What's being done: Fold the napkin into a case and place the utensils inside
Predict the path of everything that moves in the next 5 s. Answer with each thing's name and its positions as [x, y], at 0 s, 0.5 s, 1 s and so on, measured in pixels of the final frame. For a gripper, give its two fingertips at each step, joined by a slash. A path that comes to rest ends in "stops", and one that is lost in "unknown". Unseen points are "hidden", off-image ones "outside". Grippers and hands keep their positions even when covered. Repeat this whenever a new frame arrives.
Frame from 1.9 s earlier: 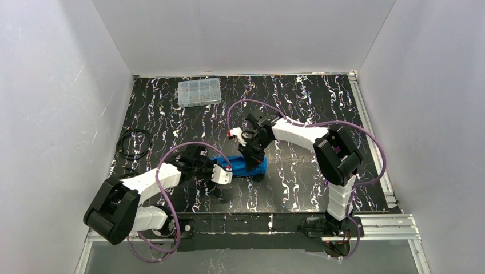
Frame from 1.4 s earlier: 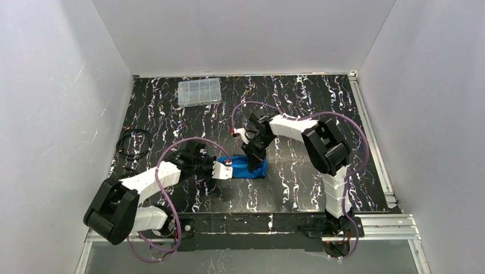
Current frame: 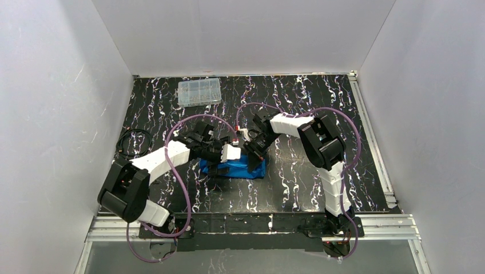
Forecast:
left gripper: [228, 172]/[230, 164] [231, 168]/[232, 161] [230, 166]/[233, 161] [230, 164]/[233, 159] [230, 161]/[234, 155] [230, 157]/[235, 150] [231, 162]/[236, 153] [233, 169]/[241, 157] [233, 173]/[243, 162] stops
right gripper: [250, 172]/[255, 168] [249, 173]/[254, 169] [247, 170]/[253, 167] [246, 169]/[252, 166] [247, 168]/[252, 165] [248, 168]/[253, 164] [247, 167]/[253, 164] [247, 167]/[252, 163] [246, 165]/[251, 162] stops

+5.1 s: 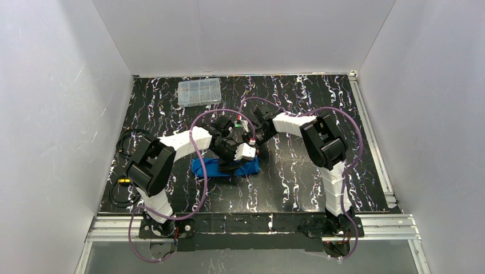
right gripper: [244, 161]/[249, 159] [245, 162]/[250, 159] [245, 162]/[250, 160] [245, 160]/[250, 158] [246, 153]/[252, 153] [251, 157]/[256, 158] [254, 160]/[258, 162] [252, 163]/[257, 165] [249, 167]/[255, 168] [243, 167]/[249, 168] [240, 167]/[246, 167]

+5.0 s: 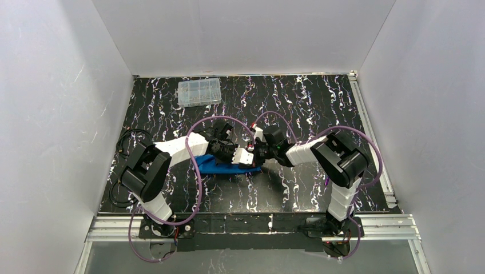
left gripper: [231, 164]/[237, 161] [233, 164]/[239, 160] [233, 165]/[239, 158] [233, 161]/[239, 157] [233, 161]/[239, 157] [233, 161]/[239, 157] [232, 161]/[238, 157] [232, 161]/[238, 157] [232, 160]/[238, 157] [220, 152]/[230, 145] [204, 154]/[210, 150]
right gripper: [240, 167]/[246, 167] [239, 165]/[245, 166] [237, 165]/[243, 166] [236, 165]/[242, 166] [240, 161]/[245, 162] [242, 162]/[248, 164] [250, 155]/[256, 157] [251, 156]/[256, 158] [240, 165]/[246, 166] [236, 166]/[242, 167] [227, 161]/[232, 162]

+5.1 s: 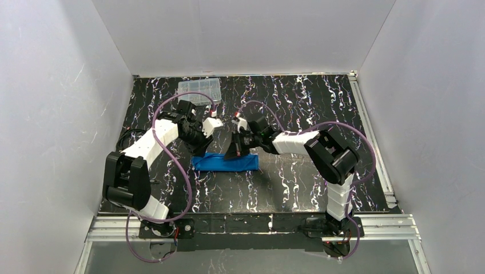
left gripper: [199, 157]/[204, 154] [198, 160]/[203, 157] [197, 163]/[203, 160] [197, 165]/[203, 162] [198, 166]/[203, 163] [199, 167]/[205, 165] [201, 170]/[206, 167] [200, 166]/[206, 162] [194, 161]/[201, 158] [194, 161]/[201, 158] [196, 164]/[203, 161]
right gripper: [224, 159]/[229, 160] [219, 161]/[224, 162] [214, 164]/[219, 165] [211, 165]/[217, 165] [211, 164]/[216, 165] [212, 163]/[217, 163] [215, 161]/[220, 162] [214, 159]/[220, 160] [211, 160]/[217, 162] [211, 159]/[217, 161] [211, 156]/[216, 158]

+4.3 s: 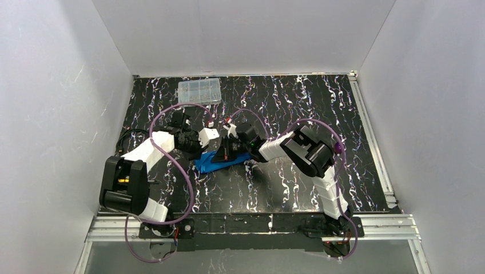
left gripper: [193, 160]/[200, 157] [195, 163]/[202, 160] [198, 166]/[204, 163] [199, 168]/[206, 166] [199, 168]/[206, 166] [199, 170]/[205, 165] [199, 175]/[205, 168] [200, 181]/[204, 170] [200, 181]/[204, 170] [201, 178]/[207, 165] [205, 175]/[209, 164]

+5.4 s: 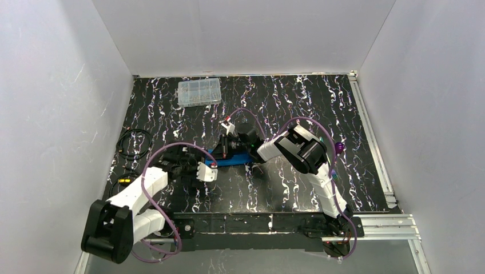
blue cloth napkin: [226, 159] [226, 159] [228, 159] [233, 158] [237, 168] [239, 174] [236, 177] [233, 177] stops
left gripper: [196, 188]/[204, 176] [198, 180]/[206, 169] [202, 175]/[210, 164] [206, 172]/[213, 162] [211, 173]/[215, 169] [214, 179]/[218, 177] [208, 181]/[212, 178] [203, 175]/[207, 172] [199, 169]/[205, 167] [193, 178]/[208, 178] [192, 180]/[211, 175]
right gripper: [209, 157]/[214, 159] [210, 157]/[215, 159] [211, 156]/[217, 159] [216, 154]/[221, 157] [226, 144]/[231, 146] [246, 147]/[251, 148] [236, 155]/[241, 156] [224, 164]/[229, 165] [216, 173]/[221, 174] [215, 169]/[220, 170] [224, 172]/[229, 173]

